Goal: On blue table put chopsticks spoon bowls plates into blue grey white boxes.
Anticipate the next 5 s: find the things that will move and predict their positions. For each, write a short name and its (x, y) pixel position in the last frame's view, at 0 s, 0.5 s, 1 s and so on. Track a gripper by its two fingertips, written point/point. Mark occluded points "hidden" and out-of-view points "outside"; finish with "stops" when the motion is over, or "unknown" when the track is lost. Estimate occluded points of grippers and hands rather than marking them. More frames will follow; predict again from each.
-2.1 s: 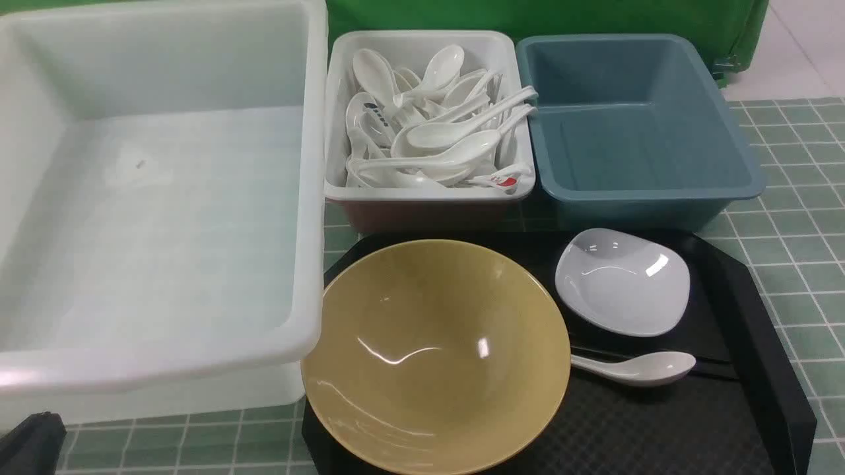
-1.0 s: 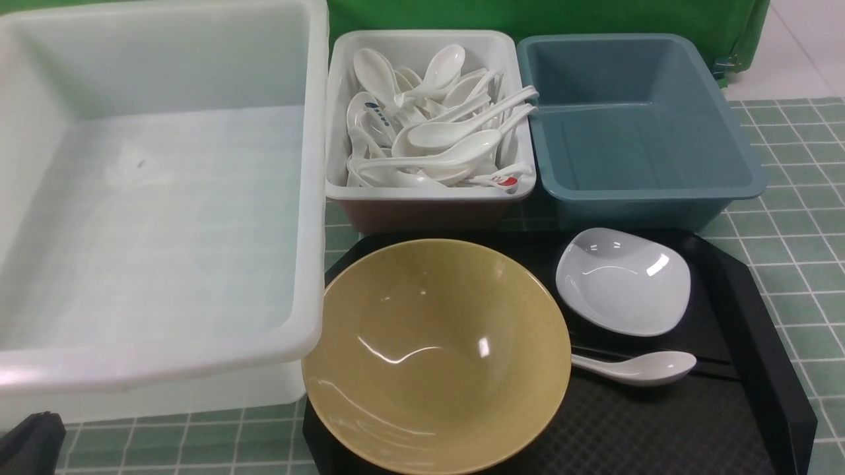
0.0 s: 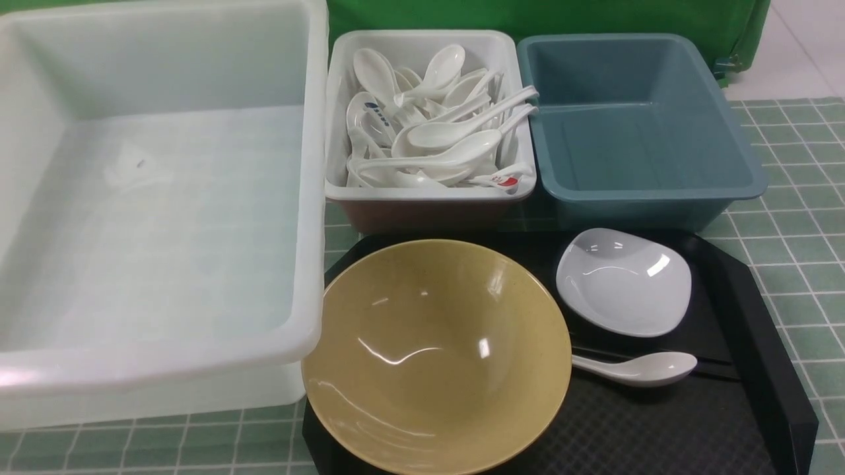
large yellow bowl: (436, 356) (436, 356) (437, 357) (449, 360) (482, 358) (480, 355) (488, 357) (510, 368) (526, 381) (530, 374) (531, 348)
robot's left gripper: outside (111, 160)/(111, 160) (475, 304)/(476, 304) (559, 367)/(559, 367) (492, 276)/(504, 284) (409, 247)/(430, 265) (417, 265)/(429, 278) (457, 249)/(457, 249) (442, 296)/(443, 296) (427, 318)/(452, 329) (456, 327)/(456, 327)
robot's right gripper: outside outside (782, 415)/(785, 413) (769, 410)/(772, 408) (766, 404)/(770, 402) (764, 395)/(769, 393) stops

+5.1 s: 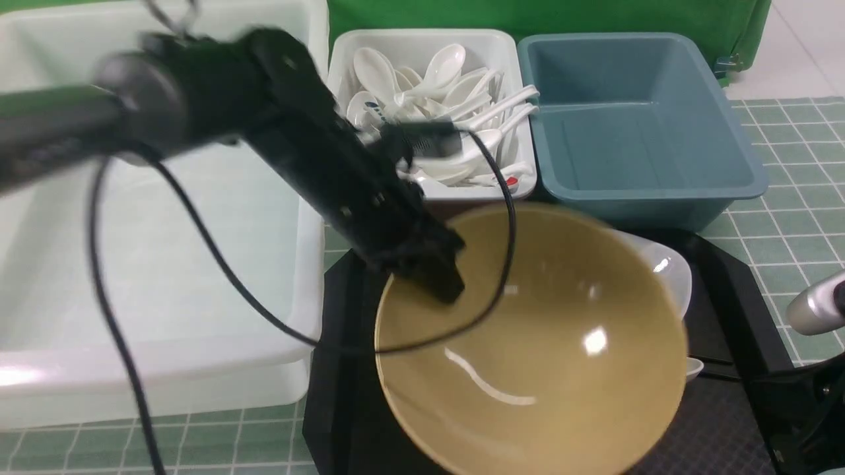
large yellow bowl: (531, 343) (341, 295) (151, 247) (87, 249) (66, 259) (58, 262) (57, 263) (57, 263) (57, 263) (51, 262) (44, 261)
small white dish: (623, 281) (623, 281) (623, 281) (623, 281) (623, 281) (623, 281) (623, 281) (621, 251) (322, 194) (239, 225) (228, 278)
robot's left gripper: (455, 300)/(455, 300) (134, 92)/(135, 92) (36, 235)/(60, 228) outside/(48, 186) (28, 299)/(52, 295) (10, 185)/(37, 180) outside outside outside stops
robot's right gripper: (762, 394)/(769, 391) (761, 394)/(769, 390) (760, 395)/(770, 390) (760, 395)/(770, 390) (760, 396)/(770, 391) (736, 406)/(766, 395) (655, 280)/(699, 278) (660, 249)/(668, 249) (344, 126)/(351, 120) (254, 200)/(259, 194) (243, 234)/(277, 196)

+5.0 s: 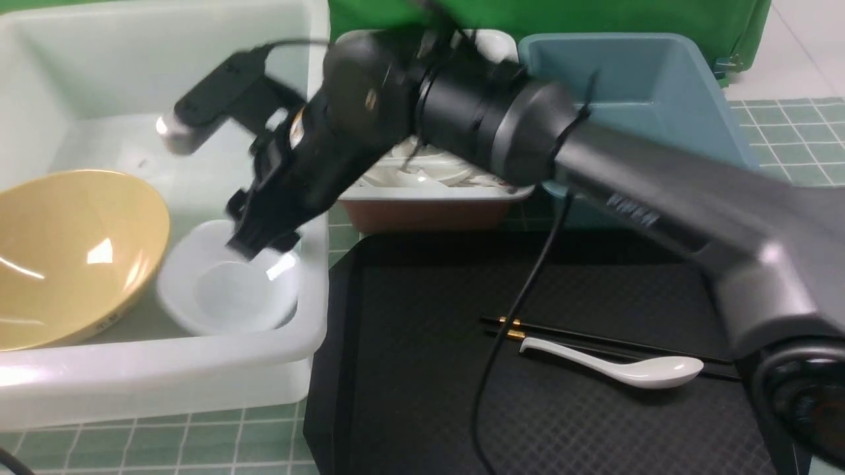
white soup spoon: (618, 364) (618, 364) (618, 364) (617, 364) (582, 302) (465, 99) (427, 102) (426, 117) stops
black chopstick with gold band: (606, 342) (606, 342) (606, 342) (605, 340) (605, 319) (606, 293) (606, 293) (599, 281) stops
black chopstick with gold band: (613, 356) (613, 356) (613, 356) (609, 350) (604, 326) (603, 302) (603, 302) (598, 320) (597, 279) (597, 222) (597, 166)
robot's right gripper: (243, 234)/(277, 196) (558, 301)/(593, 262) (602, 420)/(621, 395) (610, 383)/(619, 373) (630, 393)/(635, 386) (429, 55)/(439, 46) (558, 227)/(590, 203) (581, 317)/(603, 292) (536, 333)/(539, 329) (604, 48)/(620, 40) (598, 254)/(625, 235)

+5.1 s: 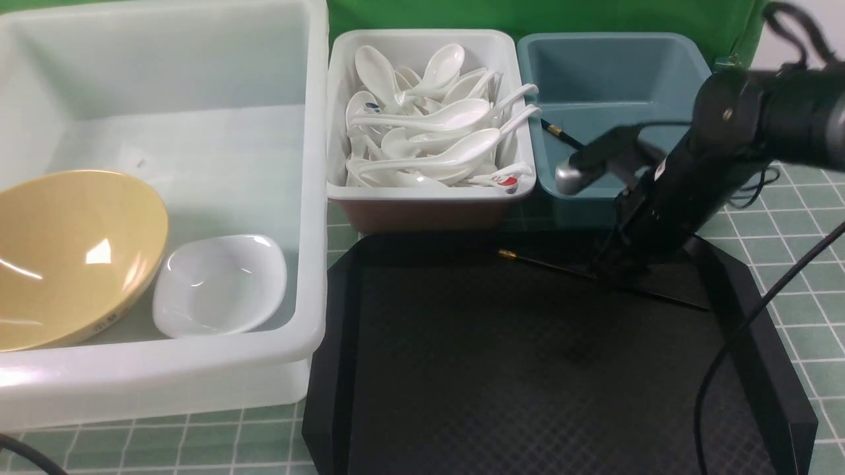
black chopstick with gold band: (597, 278) (568, 326) (602, 179) (610, 115) (591, 151) stops
black chopstick with gold band: (597, 154) (597, 154) (597, 154) (590, 154) (580, 153) stops
robot's left gripper: outside outside outside outside outside outside outside outside outside outside (57, 425)/(57, 425)
robot's right gripper: (599, 278)/(623, 260) (571, 325)/(574, 321) (613, 39)/(624, 33) (665, 67)/(672, 64) (784, 289)/(788, 287) (801, 462)/(805, 460) outside outside stops

